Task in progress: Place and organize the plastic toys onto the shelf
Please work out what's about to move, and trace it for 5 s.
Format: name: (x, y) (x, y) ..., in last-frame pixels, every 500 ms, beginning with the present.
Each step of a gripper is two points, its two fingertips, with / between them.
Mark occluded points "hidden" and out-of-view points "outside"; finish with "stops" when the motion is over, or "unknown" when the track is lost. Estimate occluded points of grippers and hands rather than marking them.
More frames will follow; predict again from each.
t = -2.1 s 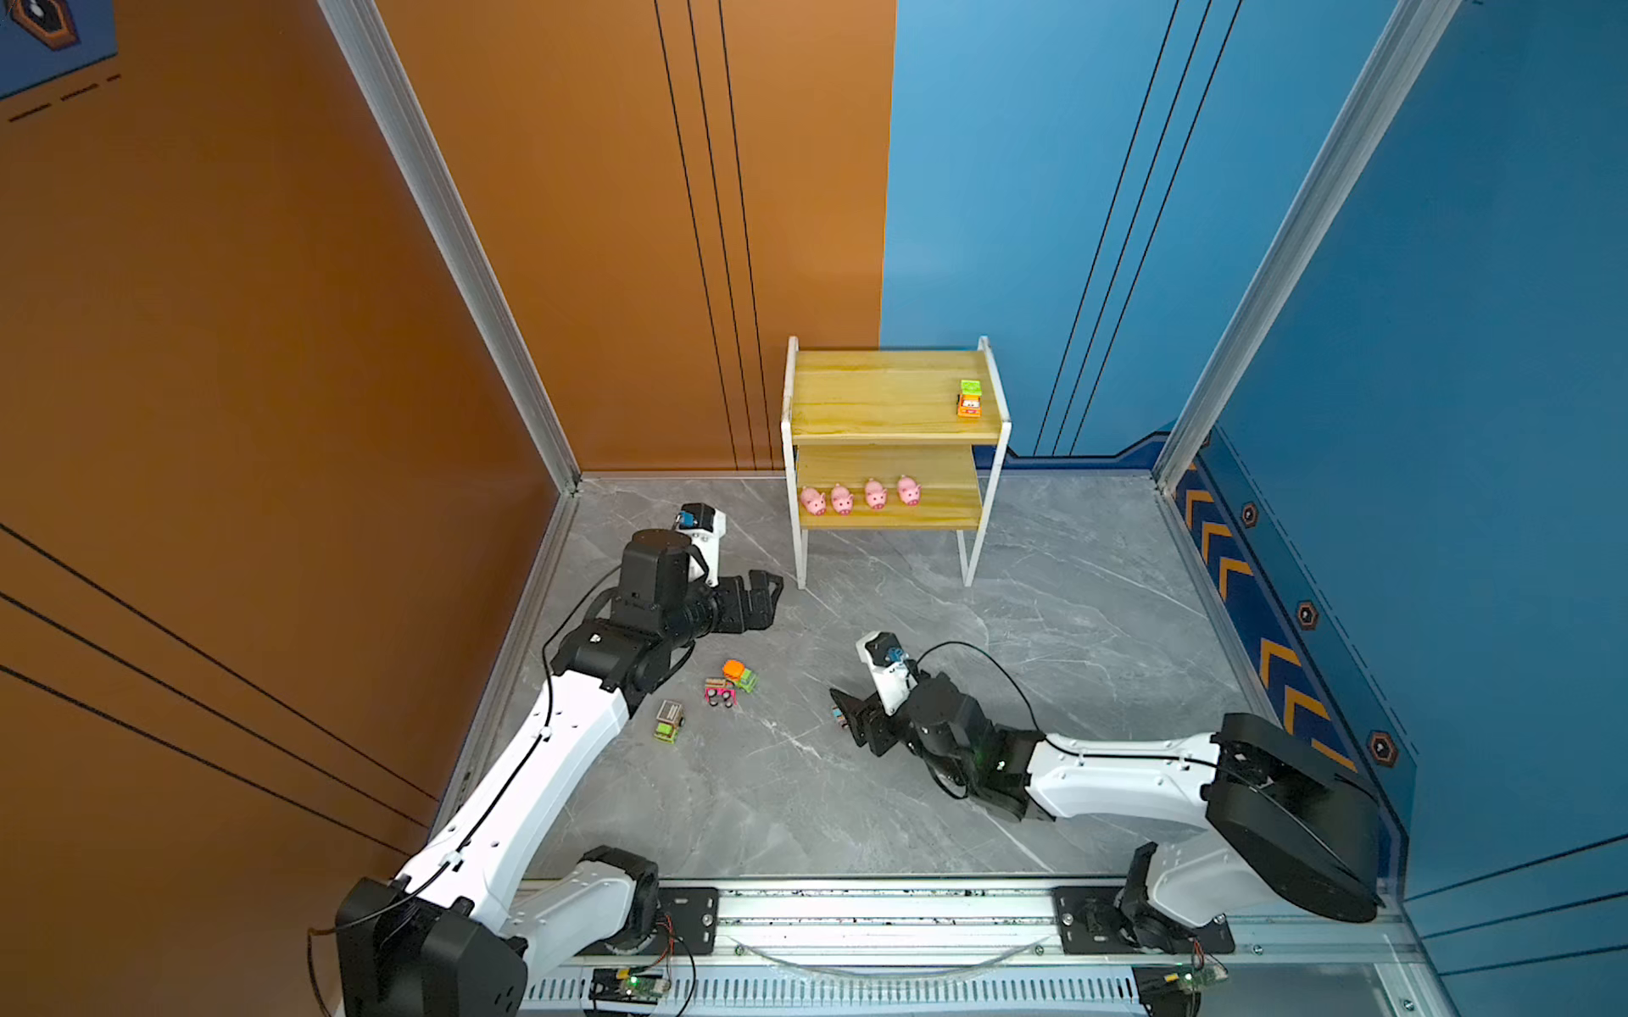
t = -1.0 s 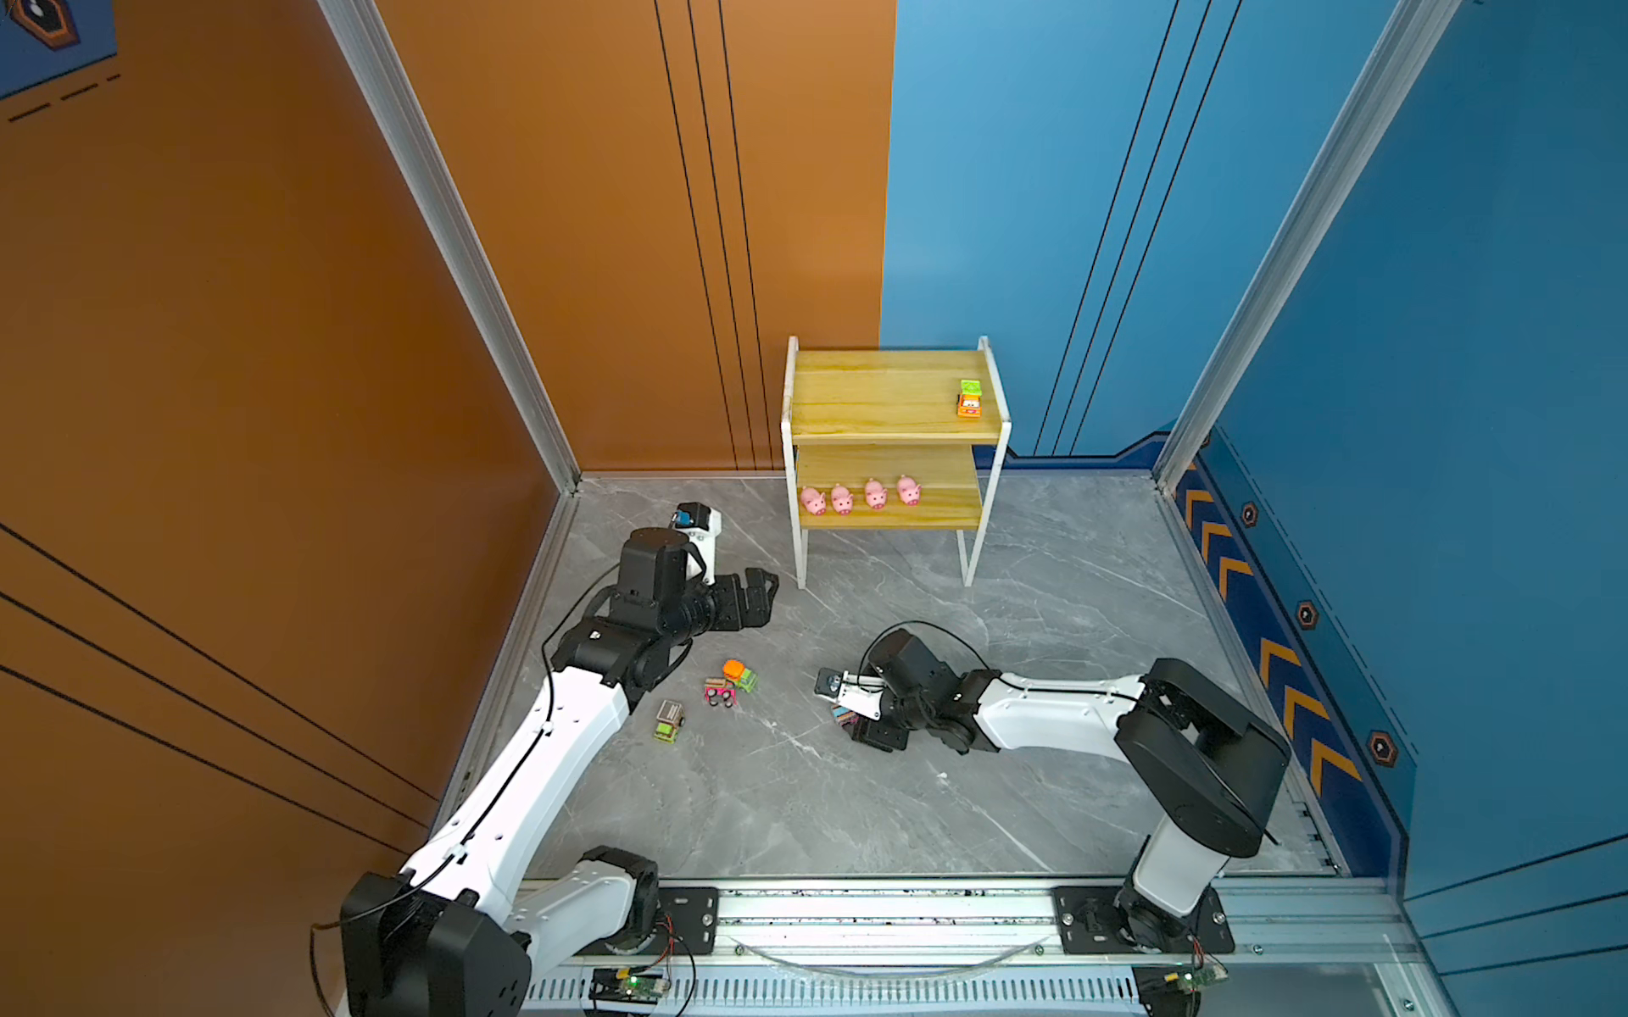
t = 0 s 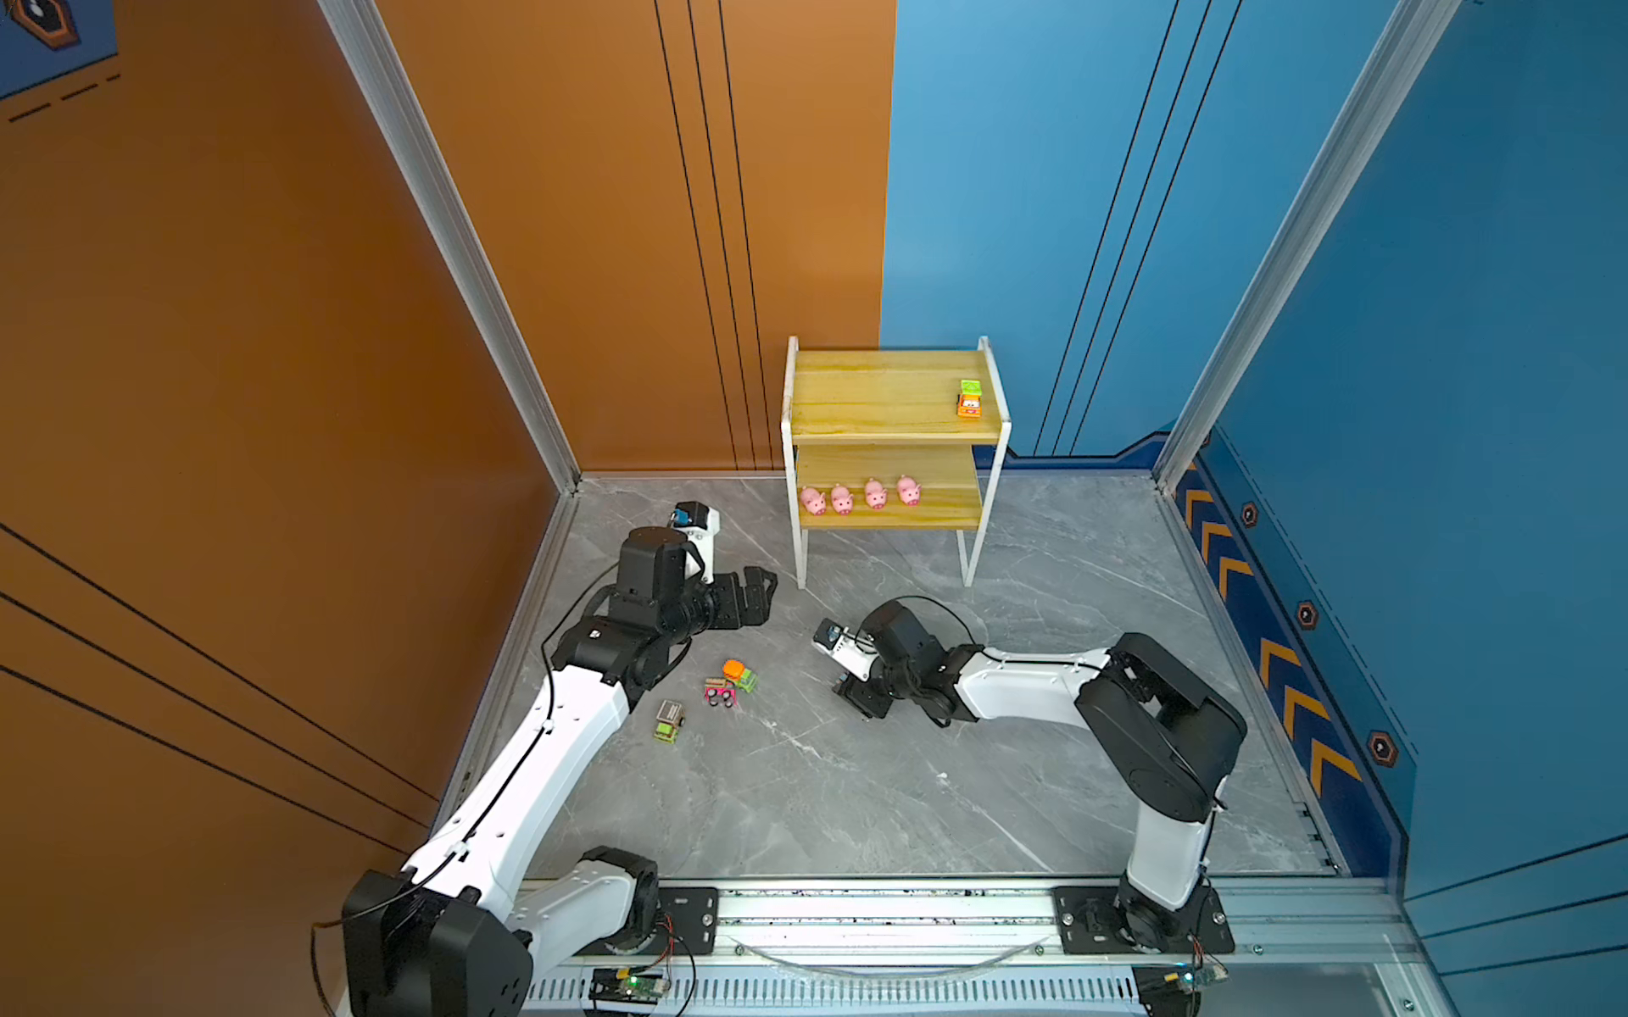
pink and teal toy truck: hidden (852, 699) (850, 697) (851, 692) (851, 688) (848, 683) (852, 625) (891, 500) (916, 425) hidden hidden
robot's left gripper: (714, 581)/(775, 580) (716, 583)/(776, 581) (717, 584)/(777, 581) (719, 584)/(778, 581) (719, 584)/(778, 581) (719, 583)/(778, 580) (717, 582)/(776, 579) (721, 579)/(780, 578) (745, 587)/(803, 591) stops
robot's right gripper: (836, 690)/(854, 657) (836, 679)/(862, 652) (835, 702)/(867, 679) (843, 692)/(874, 673) (836, 696)/(861, 680) (839, 691)/(852, 683) (833, 647)/(847, 638) (887, 501)/(905, 495) (911, 421)/(929, 417) (910, 394)/(928, 392) (923, 392)/(941, 390)

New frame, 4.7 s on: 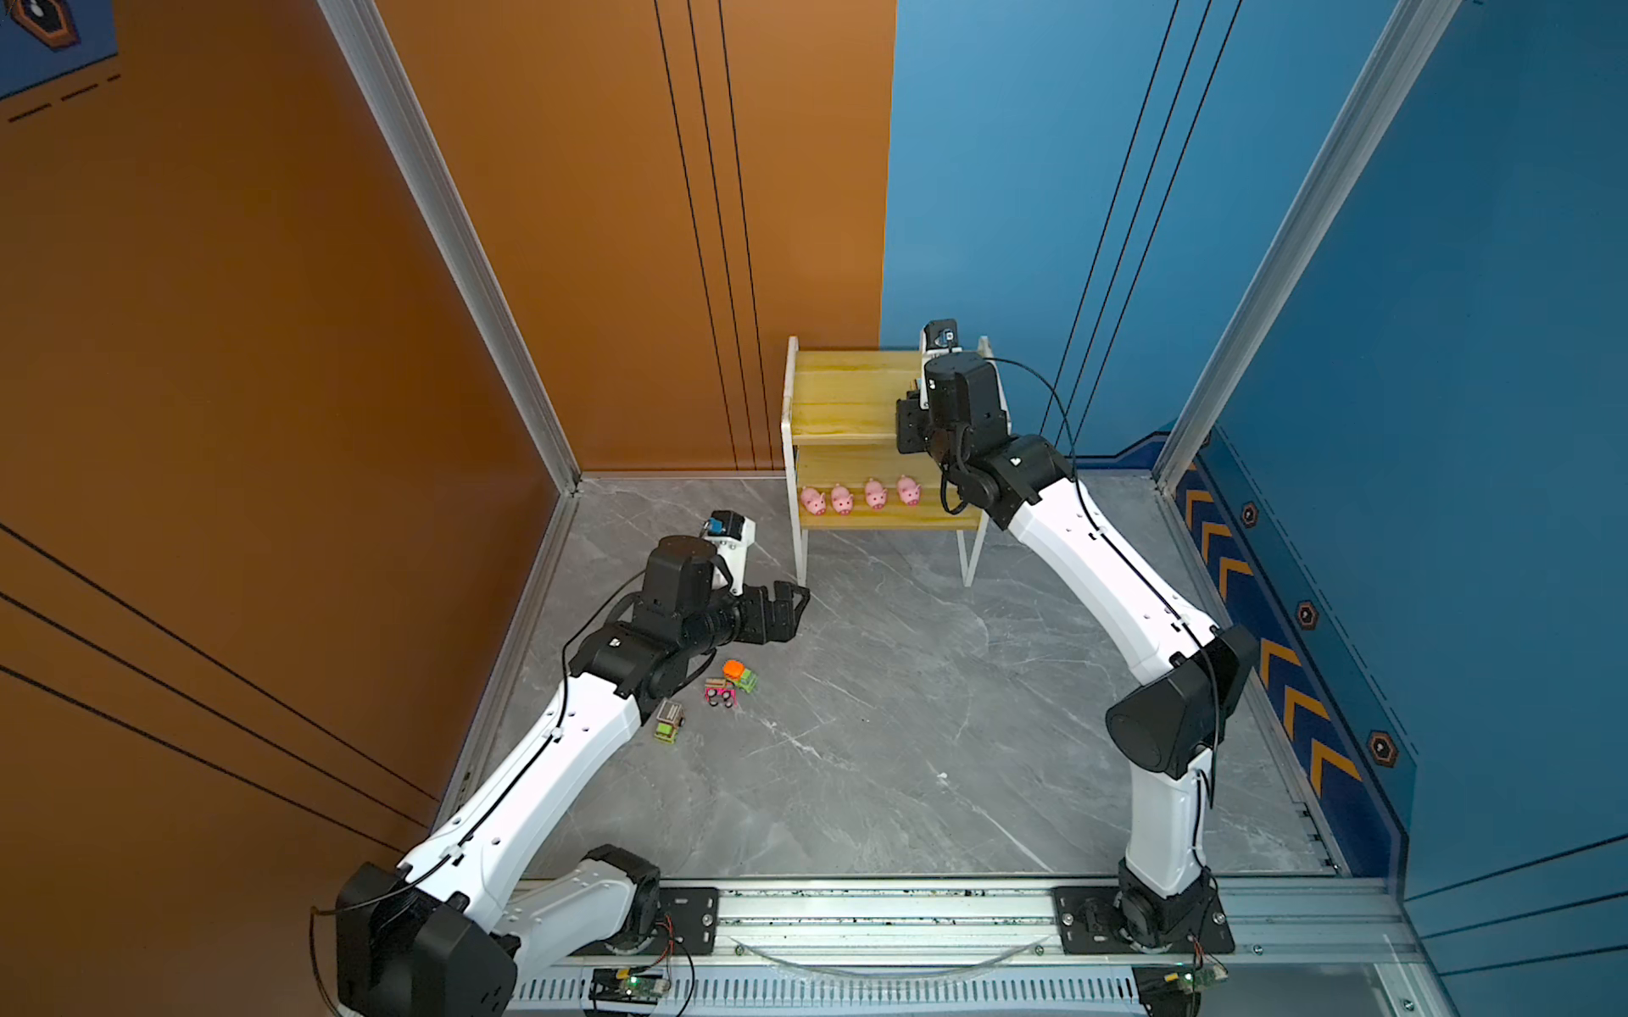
robot's left gripper: (751, 590)/(808, 595) (753, 593)/(810, 597) (753, 593)/(811, 597) (754, 594)/(811, 598) (745, 591)/(805, 594) (665, 587)/(724, 569) (627, 609)/(678, 575) (632, 616)/(681, 578) (647, 614)/(696, 579) (675, 609)/(725, 580) (700, 600)/(753, 580)
robot's right gripper: (913, 396)/(931, 394) (923, 391)/(940, 390) (926, 393)/(944, 392) (922, 381)/(954, 379) (901, 376)/(948, 370) (876, 510)/(928, 482) (807, 696)/(838, 660) (757, 691)/(782, 666) (737, 688)/(758, 667) stops

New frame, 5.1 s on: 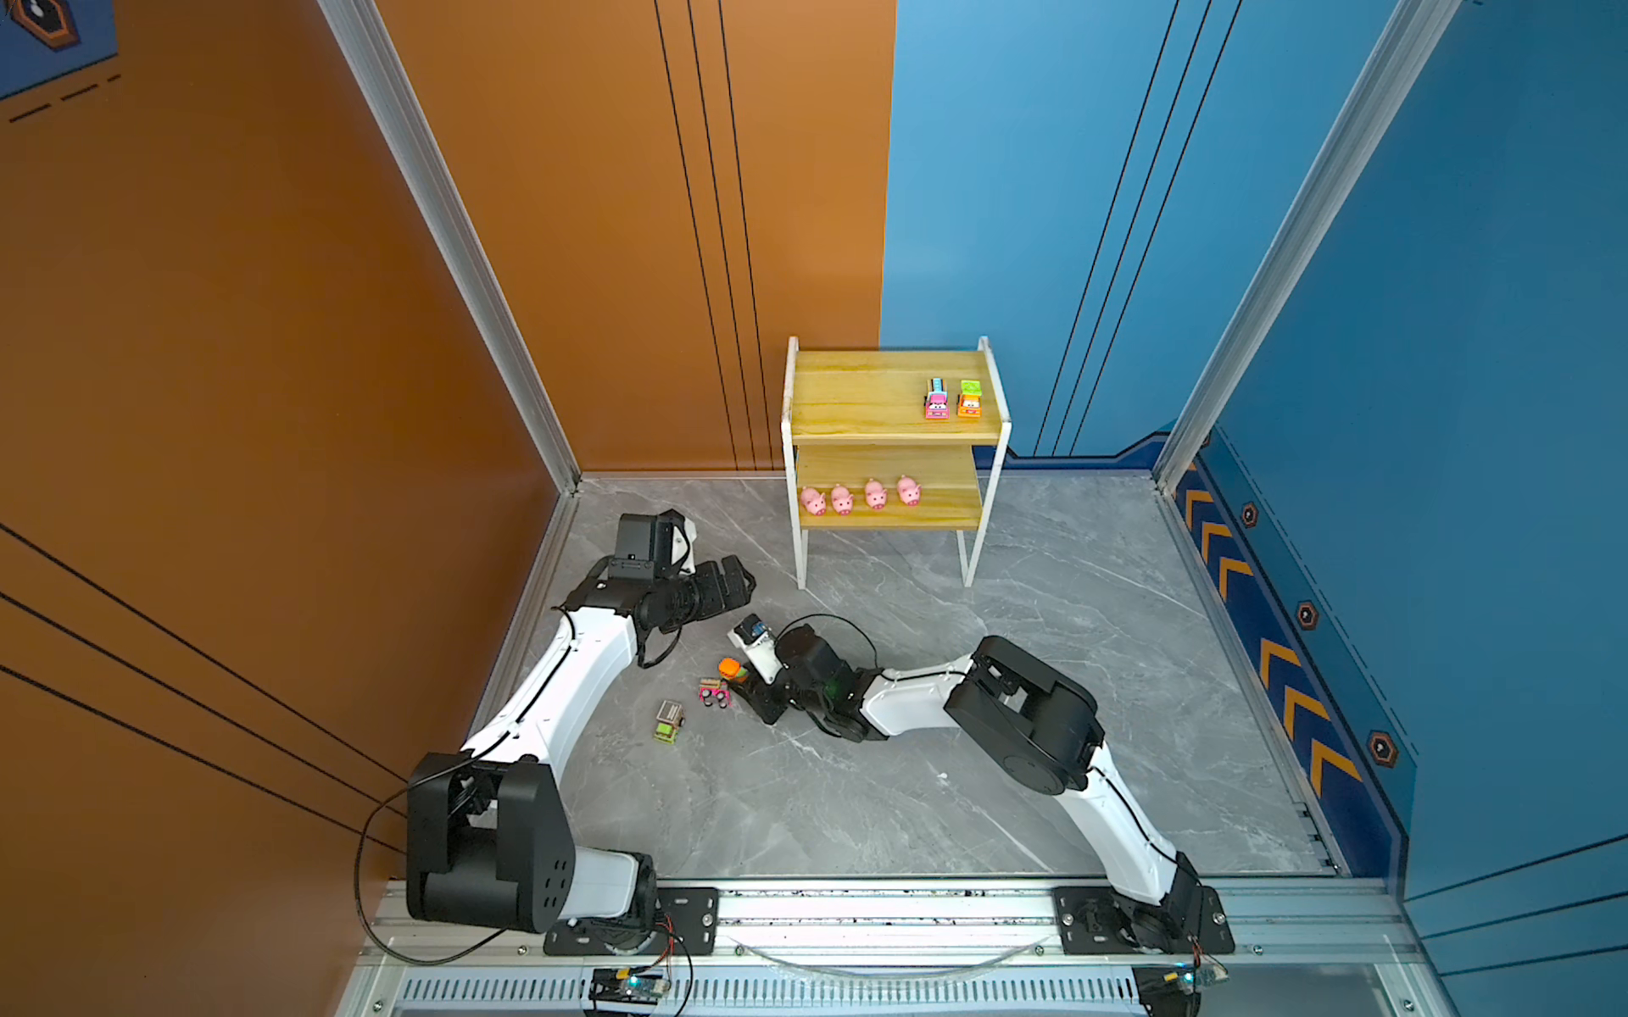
orange and green toy mixer truck: (735, 671) (740, 670) (758, 640) (849, 487) (867, 420) hidden hidden hidden hidden hidden hidden
robot's left gripper: (702, 602)/(754, 582) (703, 605)/(756, 586) (699, 599)/(753, 582) (715, 547)/(783, 551) (760, 554)/(820, 593) (769, 554)/(827, 591) (773, 556)/(830, 589) (774, 555)/(830, 588) (774, 555)/(831, 588) (770, 553)/(826, 585) (747, 543)/(805, 562)
robot's right gripper: (730, 683)/(745, 668) (722, 676)/(733, 664) (749, 654)/(761, 642) (839, 488)/(859, 480) (858, 424)/(879, 421) (860, 402)/(881, 401) (885, 392)/(905, 392) (882, 393)/(901, 393) (879, 394)/(899, 394) (865, 385)/(907, 384) (879, 345)/(937, 340)

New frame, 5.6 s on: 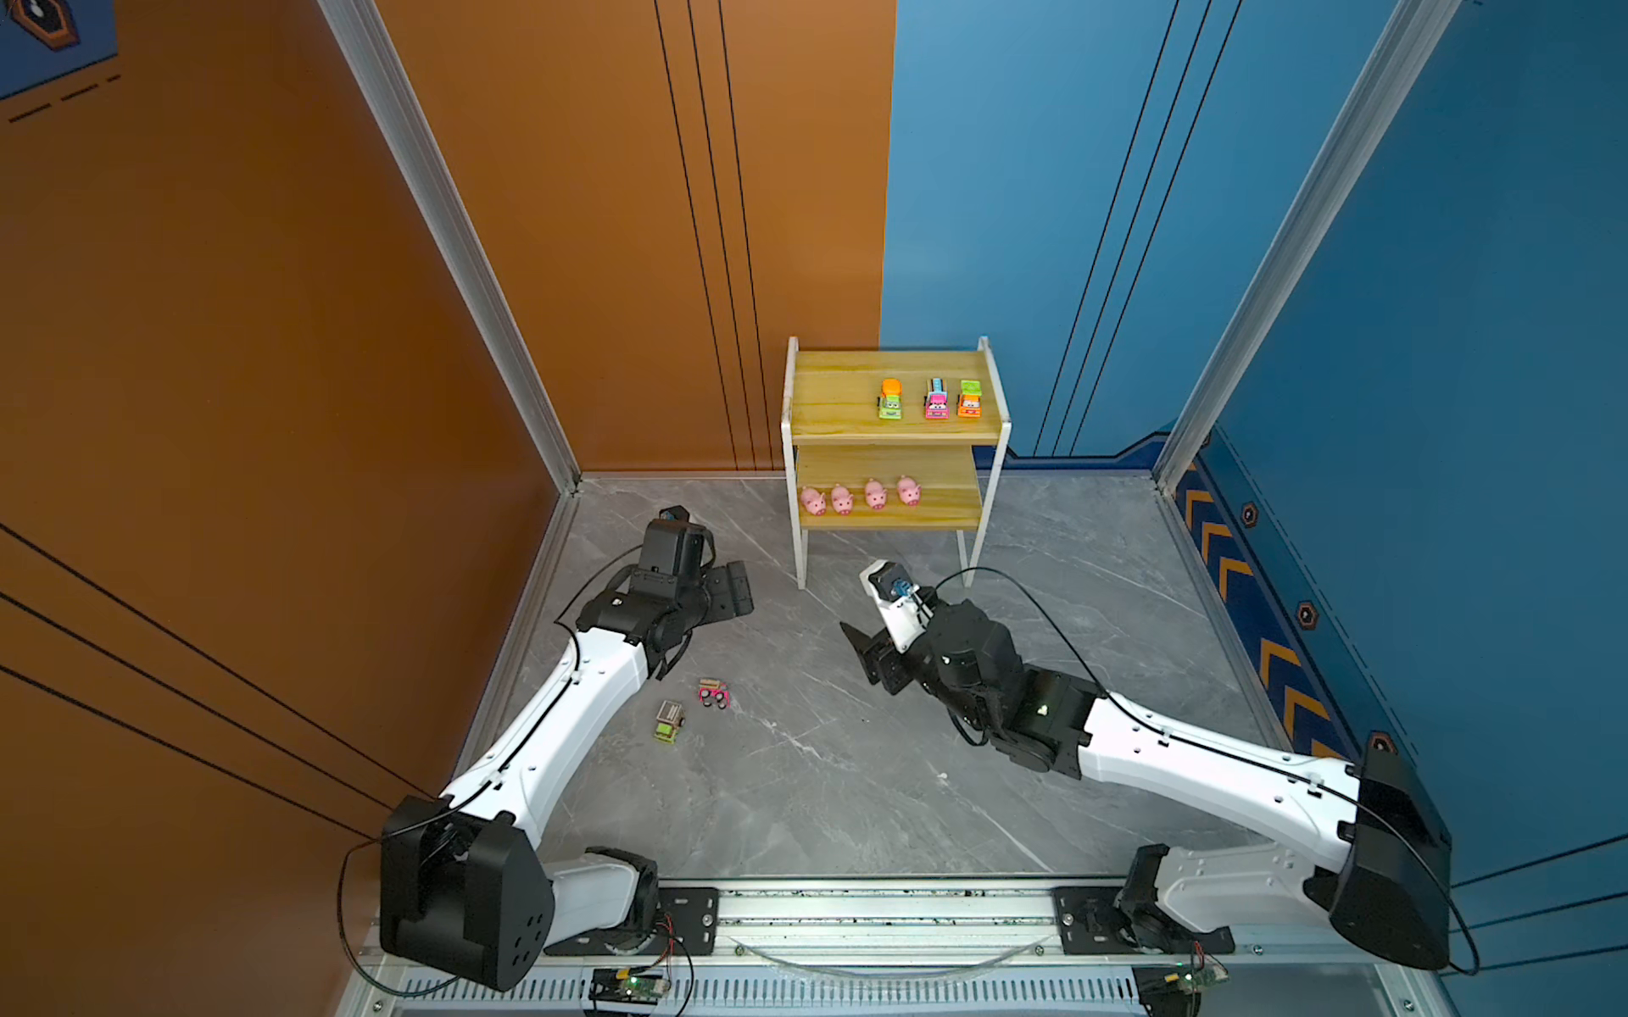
robot's left gripper: (686, 596)/(745, 583) (654, 688)/(713, 665) (638, 726)/(698, 698) (660, 725)/(711, 690) (670, 734)/(720, 701) (648, 717)/(700, 691) (652, 716)/(688, 701) (657, 714)/(690, 700) (663, 702)/(691, 688) (670, 700)/(686, 691) (704, 642)/(722, 637)
robot's right gripper: (844, 623)/(886, 590) (852, 715)/(883, 678) (852, 725)/(882, 688) (852, 724)/(881, 688) (849, 728)/(878, 692) (847, 732)/(875, 698) (847, 734)/(875, 700) (844, 733)/(871, 699) (842, 737)/(869, 704) (842, 738)/(869, 705) (879, 696)/(909, 671)

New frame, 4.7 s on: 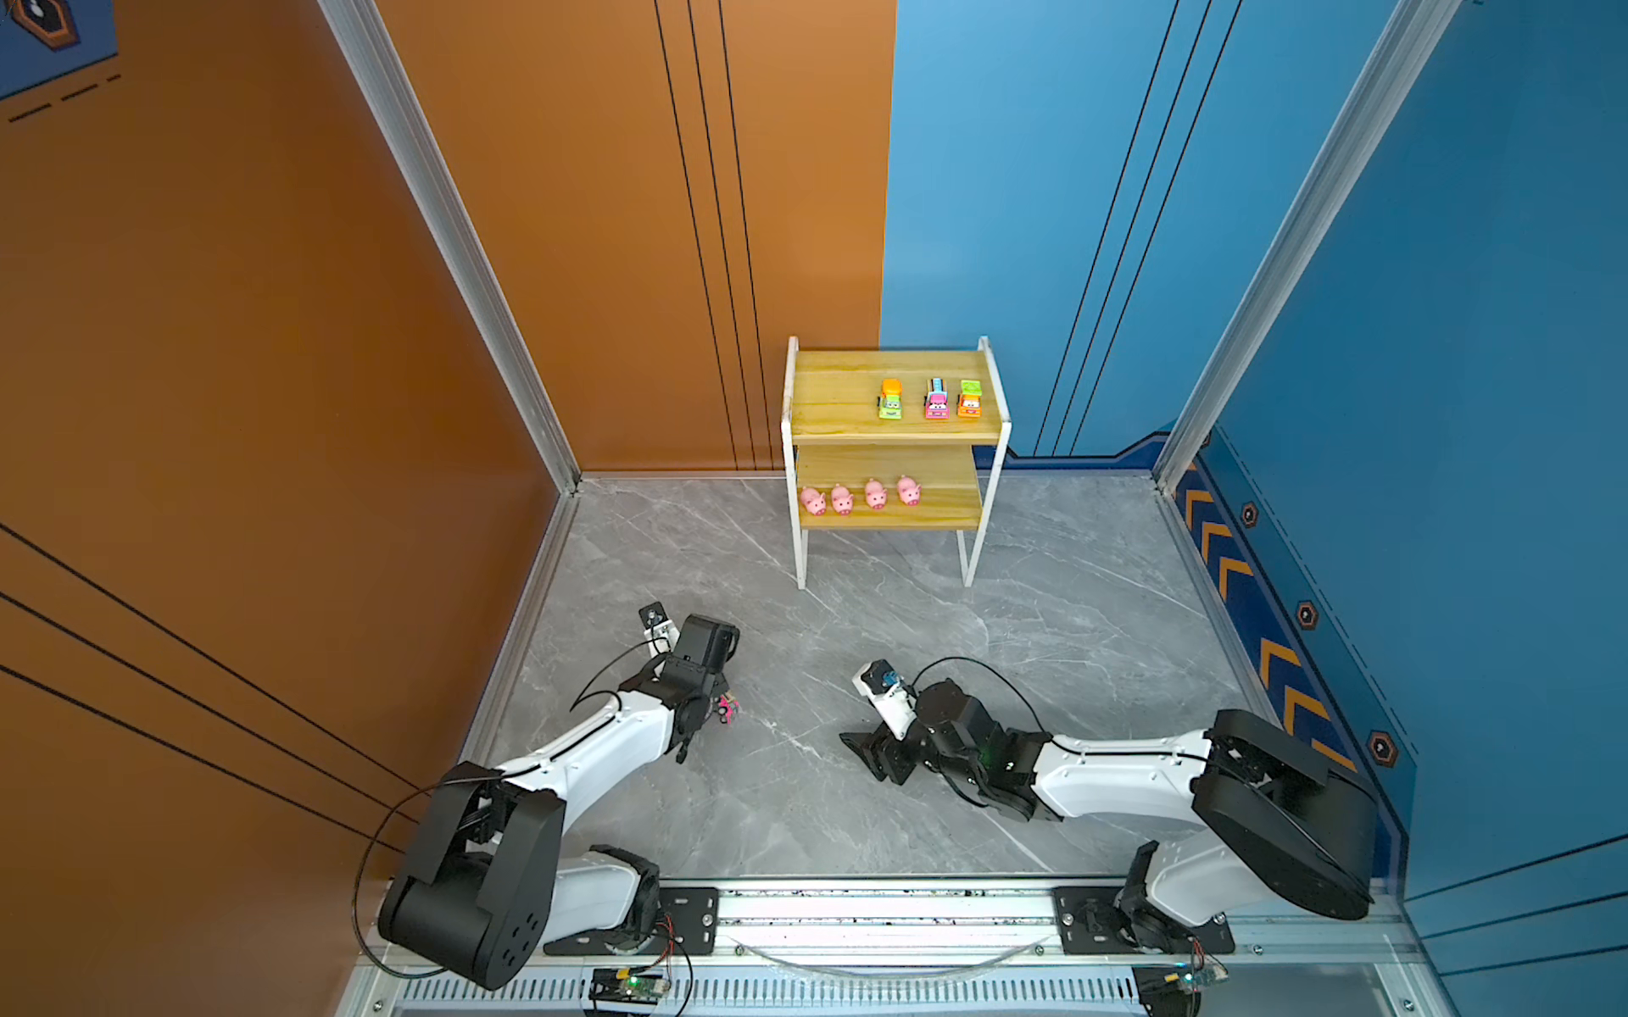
robot's left gripper: (674, 676)/(690, 669) (773, 637)/(791, 637) (858, 654)/(875, 658) (867, 655)/(892, 663) (873, 663)/(888, 669) (874, 646)/(890, 653) (857, 505)/(877, 509) (828, 438)/(848, 440) (848, 405)/(868, 407) (849, 387)/(867, 388) (852, 384)/(871, 384)
robot's right gripper: (843, 737)/(870, 704) (928, 650)/(962, 635) (995, 636)/(1030, 634) (996, 639)/(1031, 636) (996, 641)/(1031, 639) (997, 641)/(1032, 638) (987, 647)/(1023, 642) (971, 658)/(1006, 648) (941, 659)/(977, 639) stops

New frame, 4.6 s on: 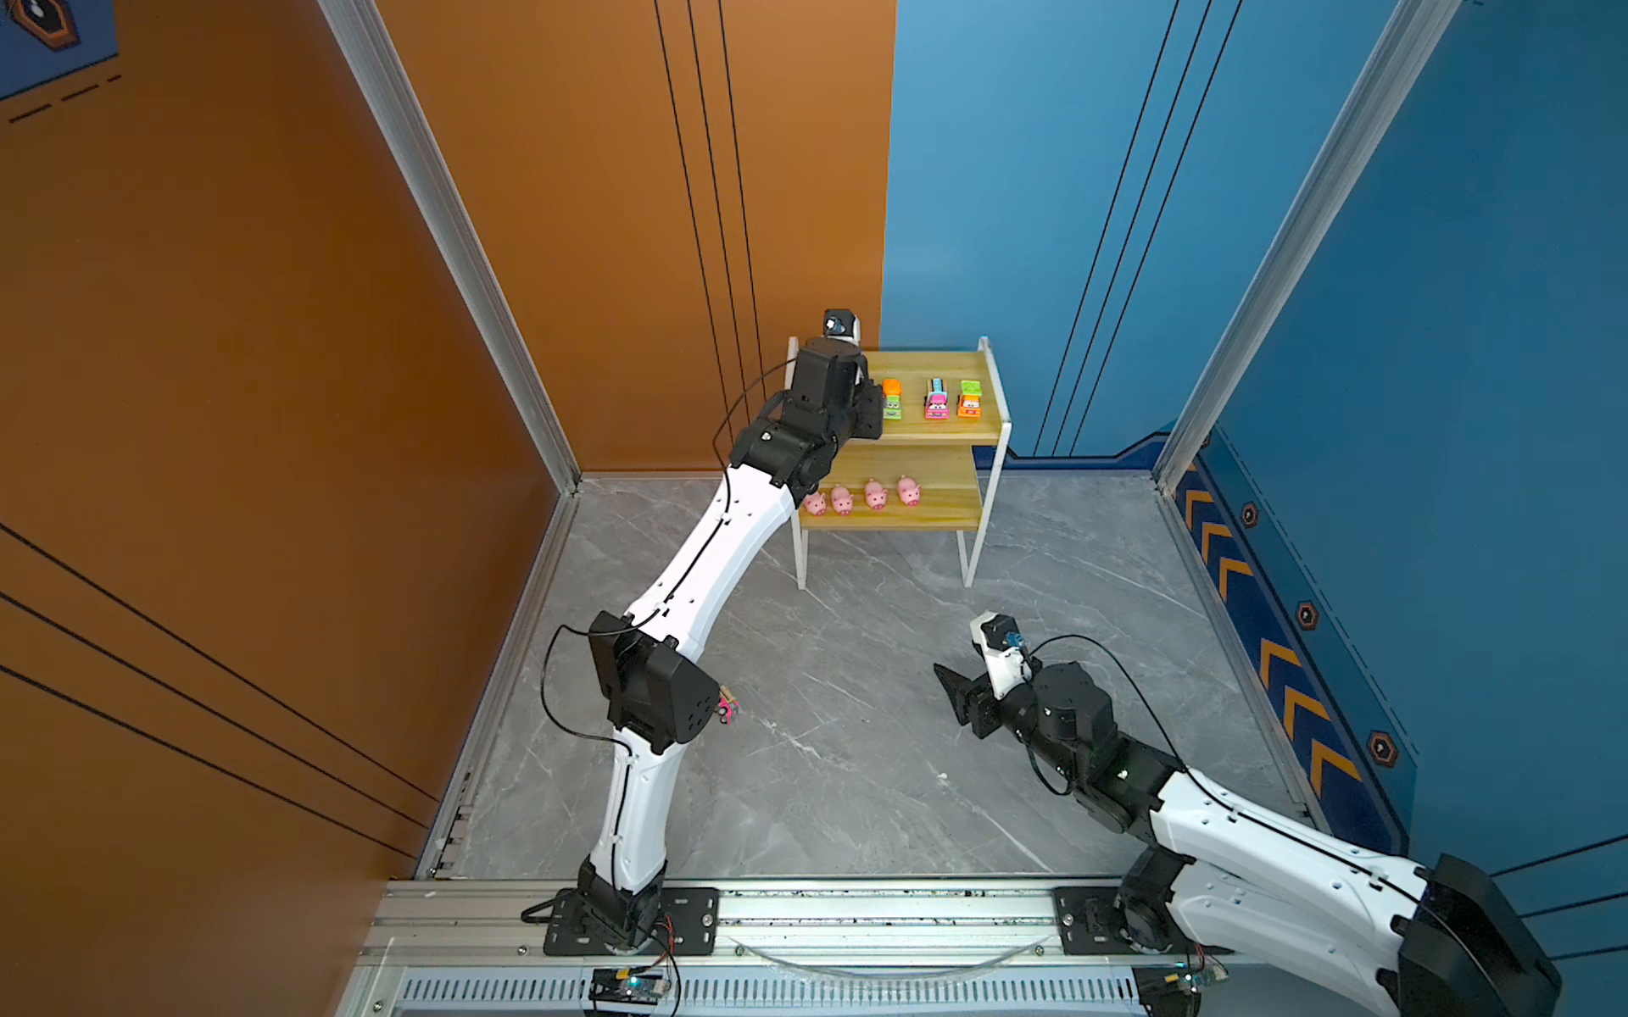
robot's left gripper: (850, 386)/(869, 387) (852, 385)/(871, 386) (854, 387)/(875, 388) (847, 366)/(879, 366) (808, 349)/(857, 348) (597, 448)/(660, 428) (667, 659)/(718, 642) (696, 699)/(746, 687) (704, 704)/(745, 693) (722, 689)/(741, 682) (731, 688)/(748, 679)
robot's right gripper: (935, 667)/(971, 645) (935, 667)/(971, 645) (935, 668)/(971, 645) (934, 670)/(970, 647) (933, 672)/(969, 649) (930, 674)/(966, 650) (877, 708)/(908, 676) (873, 710)/(905, 677) (872, 711)/(904, 678) (873, 710)/(904, 677) (834, 708)/(866, 683)

